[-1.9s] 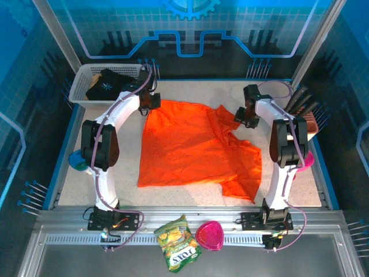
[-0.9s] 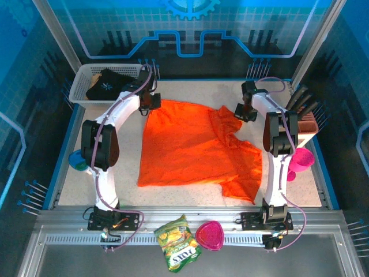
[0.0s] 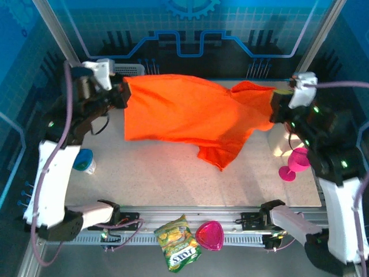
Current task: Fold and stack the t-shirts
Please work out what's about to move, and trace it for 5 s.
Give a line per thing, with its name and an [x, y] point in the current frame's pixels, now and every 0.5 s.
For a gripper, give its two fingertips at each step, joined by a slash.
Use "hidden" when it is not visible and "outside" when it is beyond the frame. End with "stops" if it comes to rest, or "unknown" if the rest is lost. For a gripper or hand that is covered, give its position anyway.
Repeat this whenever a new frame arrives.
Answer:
orange t-shirt: [199, 114] [197, 130] [196, 146] [196, 147] [197, 138] [197, 134] [197, 137] [197, 141] [197, 144] stops
robot's left gripper: [128, 87]/[128, 86] [96, 122]/[96, 122] [107, 102]/[107, 102] [149, 96]/[149, 96] [153, 91]/[154, 91] [152, 93]/[152, 93] [149, 94]/[150, 94] [149, 99]/[149, 99] [153, 106]/[153, 106] [147, 112]/[149, 113] [141, 106]/[150, 110]
robot's right gripper: [274, 91]/[275, 91] [347, 126]/[348, 126] [311, 93]/[312, 93] [245, 72]/[245, 72] [234, 85]/[234, 85] [246, 85]/[246, 85] [243, 109]/[244, 109] [243, 119]/[244, 119] [241, 127]/[241, 127] [242, 133]/[242, 133] [240, 137]/[242, 138]

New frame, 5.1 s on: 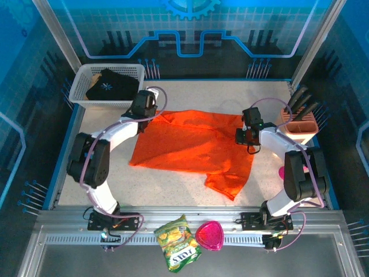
robot's left gripper: [139, 102]/[149, 106] [150, 89]/[151, 89] [155, 105]/[155, 105] [147, 118]/[147, 118] [146, 118]/[146, 118] [116, 119]/[130, 117] [118, 160]/[133, 154] [123, 131]/[142, 127] [125, 167]/[135, 161] [127, 167]/[135, 160] [128, 167]/[133, 163]
robot's right gripper: [239, 139]/[243, 140] [236, 134]/[244, 135] [223, 128]/[225, 128] [214, 135]/[216, 136] [215, 141]/[217, 141] [219, 129]/[225, 129] [222, 134]/[231, 133] [223, 136]/[232, 134] [226, 136]/[235, 134] [227, 137]/[236, 135] [226, 139]/[235, 137]

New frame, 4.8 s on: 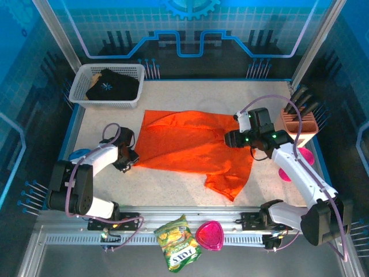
orange t-shirt: [197, 147] [195, 149] [196, 148] [197, 148] [197, 148] [198, 149] [198, 147] [196, 142] [195, 139] stops
robot's left gripper: [128, 167]/[134, 162] [130, 165]/[131, 165] [132, 161]/[132, 161] [137, 149]/[137, 149] [137, 148]/[137, 148] [137, 148]/[137, 148] [136, 147]/[136, 147] [136, 139]/[136, 139] [136, 136]/[136, 135] [137, 136]/[137, 135] [133, 137]/[140, 133]
robot's right gripper: [226, 138]/[235, 136] [226, 141]/[235, 134] [239, 193]/[239, 179] [231, 202]/[228, 191] [231, 206]/[228, 196] [230, 201]/[230, 200] [228, 184]/[228, 184] [233, 154]/[233, 153] [235, 136]/[235, 135] [234, 131]/[234, 131] [233, 133]/[237, 128]

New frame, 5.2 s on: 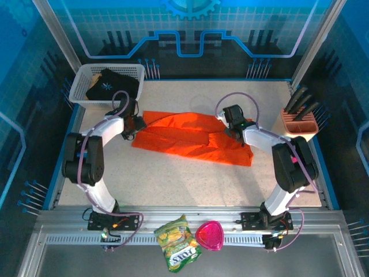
robot's left gripper: [130, 133]/[141, 127] [147, 105]/[147, 105] [154, 120]/[154, 120] [154, 131]/[154, 131] [162, 158]/[162, 158] [159, 160]/[159, 160] [160, 148]/[160, 148] [163, 154]/[163, 154] [172, 168]/[172, 168] [177, 175]/[177, 175] [177, 138]/[186, 138]
robot's right gripper: [233, 128]/[241, 121] [241, 127]/[247, 127] [234, 150]/[234, 150] [231, 137]/[231, 137] [228, 114]/[228, 114] [222, 108]/[222, 108] [230, 109]/[230, 109] [215, 128]/[216, 129] [214, 120]/[214, 120] [210, 116]/[211, 116] [214, 98]/[217, 98]

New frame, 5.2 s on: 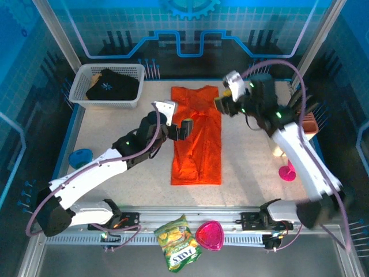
orange t-shirt: [197, 136] [197, 136] [197, 136] [197, 136] [196, 135] [196, 134] [196, 132] [199, 138] [200, 132] [199, 128] [200, 127]
robot's left gripper: [167, 114]/[189, 121] [175, 129]/[186, 152] [177, 171]/[175, 193] [178, 175]/[176, 193] [179, 174]/[177, 189] [178, 179]/[178, 179] [178, 173]/[178, 173] [177, 173]/[177, 173] [179, 151]/[179, 152] [180, 130]/[180, 130] [182, 125]/[182, 125]
robot's right gripper: [216, 100]/[224, 95] [223, 167]/[228, 147] [221, 194]/[219, 174] [218, 192]/[217, 177] [217, 190]/[216, 178] [215, 181]/[215, 175] [215, 177]/[215, 177] [215, 181]/[215, 181] [221, 162]/[221, 161] [221, 136]/[221, 136] [220, 130]/[220, 130]

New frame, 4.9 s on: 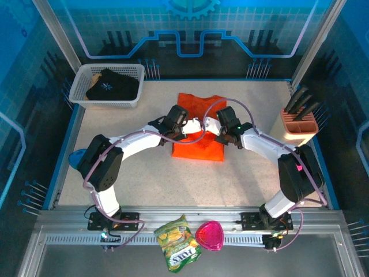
orange t-shirt: [199, 128] [200, 126] [200, 125] [200, 125] [200, 125] [200, 125] [200, 125] [197, 123] [205, 125] [206, 139] [207, 150]
robot's left gripper: [182, 126]/[182, 126] [182, 122]/[183, 126] [177, 108]/[183, 122] [172, 115]/[176, 135] [173, 140]/[170, 157] [176, 144]/[172, 160] [178, 147]/[174, 160] [179, 149]/[178, 150] [177, 145]/[177, 145] [176, 153]/[176, 153] [177, 159]/[177, 159]
robot's right gripper: [220, 131]/[220, 130] [219, 130]/[219, 129] [219, 123]/[226, 114] [224, 138]/[231, 124] [223, 166]/[224, 153] [218, 162]/[218, 150] [216, 163]/[217, 152] [215, 152]/[215, 151] [218, 156]/[218, 156] [219, 162]/[219, 161] [227, 171]/[227, 170]

